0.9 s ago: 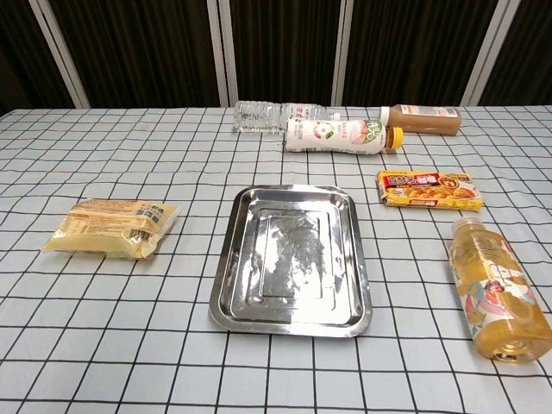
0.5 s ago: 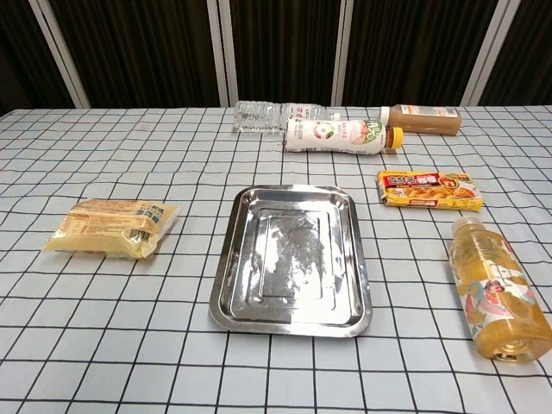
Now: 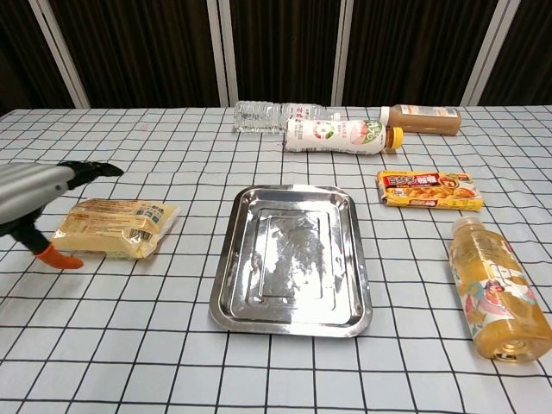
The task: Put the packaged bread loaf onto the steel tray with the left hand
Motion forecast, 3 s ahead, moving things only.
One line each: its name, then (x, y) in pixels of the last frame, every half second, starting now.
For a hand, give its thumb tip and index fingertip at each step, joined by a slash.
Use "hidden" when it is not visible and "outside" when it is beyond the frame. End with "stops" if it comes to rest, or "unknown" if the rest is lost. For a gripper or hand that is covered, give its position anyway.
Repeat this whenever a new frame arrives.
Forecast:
packaged bread loaf: (114, 228) (103, 235) (103, 216) (215, 153) (283, 199) (310, 218) (310, 218)
left robot hand: (81, 264)/(122, 173) (117, 244)/(145, 182) (121, 221)/(144, 163) (230, 159)/(253, 100) (283, 198)/(316, 119) outside outside

